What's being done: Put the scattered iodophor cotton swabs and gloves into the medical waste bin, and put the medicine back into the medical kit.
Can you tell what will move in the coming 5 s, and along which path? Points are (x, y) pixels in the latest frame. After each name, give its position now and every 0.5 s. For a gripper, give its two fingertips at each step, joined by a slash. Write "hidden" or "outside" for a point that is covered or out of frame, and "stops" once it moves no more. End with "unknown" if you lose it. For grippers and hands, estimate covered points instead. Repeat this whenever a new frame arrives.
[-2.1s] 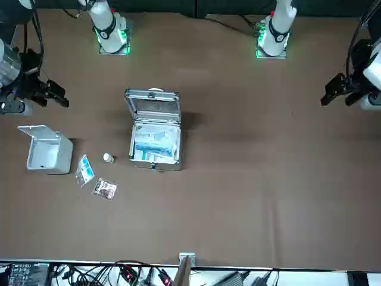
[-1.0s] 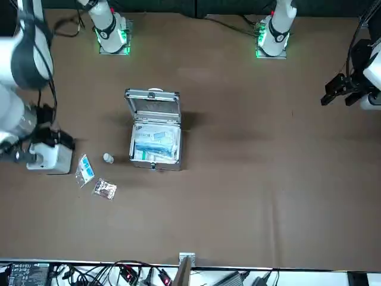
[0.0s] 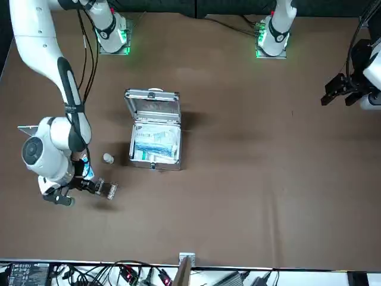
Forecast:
clear packet of brown cotton swabs: (105, 189) (105, 189) (105, 189) (105, 189) (105, 189) (105, 189) (105, 189) (104, 189) (104, 188) (104, 191) (87, 181)
left gripper: (101, 191)/(95, 192) (103, 191)/(99, 194) (103, 190)/(99, 194) (103, 190)/(99, 194) (103, 190)/(99, 194) (102, 190)/(99, 194) (101, 191)/(99, 194) (99, 192)/(98, 194) (99, 192)/(98, 194) (95, 194)/(93, 197) (77, 184)/(75, 187)

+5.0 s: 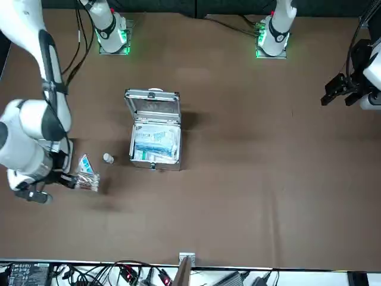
clear packet of brown cotton swabs: (87, 181) (55, 164) (42, 141) (41, 144) (49, 154) (51, 158) hidden hidden hidden hidden hidden
left gripper: (77, 184)/(75, 187) (43, 166)/(42, 169) (31, 144)/(29, 147) (30, 141)/(28, 144) (37, 144)/(35, 149) (58, 154)/(56, 158) (81, 160)/(79, 164) (87, 160)/(85, 164) stops

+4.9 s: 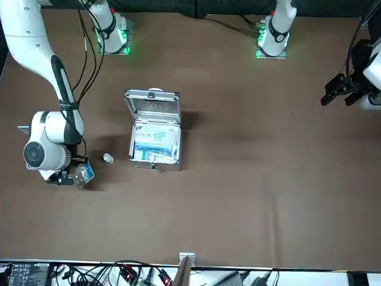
blue and white glove packet: (85, 171) (85, 171) (85, 171) (85, 171) (85, 172) (85, 172) (85, 174) (82, 175) (71, 172) (52, 161) (40, 153)
left gripper: (89, 159)/(86, 164) (88, 159)/(86, 163) (87, 159)/(86, 163) (86, 159)/(85, 162) (86, 160)/(85, 162) (86, 160)/(85, 162) (84, 161)/(84, 164) (80, 163)/(79, 166) (66, 159)/(66, 162) (46, 148)/(45, 150) (34, 139)/(33, 142)

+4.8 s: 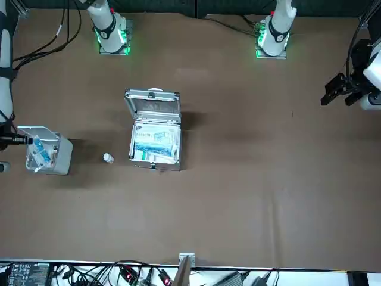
small white medicine bottle: (108, 158) (108, 158) (108, 158) (108, 158) (108, 158) (108, 158) (108, 158) (108, 158) (108, 158) (108, 162) (107, 168)
left gripper: (33, 140)/(32, 142) (37, 136)/(35, 140) (46, 138)/(45, 142) (70, 149)/(68, 153) (93, 160)/(91, 164) (106, 159)/(103, 163) (113, 157)/(107, 161) (113, 157)/(106, 160) (112, 158)/(105, 160) (111, 161)/(105, 164) (110, 167)/(104, 168)

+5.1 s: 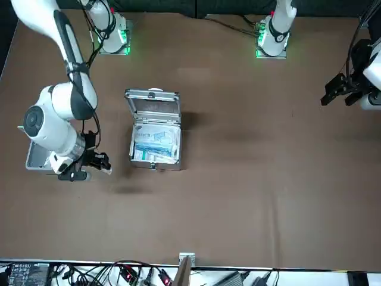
small white medicine bottle: (107, 169) (131, 164) (149, 155) (157, 153) (160, 154) (157, 156) stops
left gripper: (110, 167)/(104, 169) (135, 162)/(128, 164) (152, 154)/(146, 154) (160, 152)/(154, 152) (164, 154)/(157, 153) (161, 157)/(154, 156) (161, 159)/(153, 157) (163, 159)/(150, 156) (154, 152)/(139, 149) (126, 144)/(109, 142) (95, 123)/(74, 123)

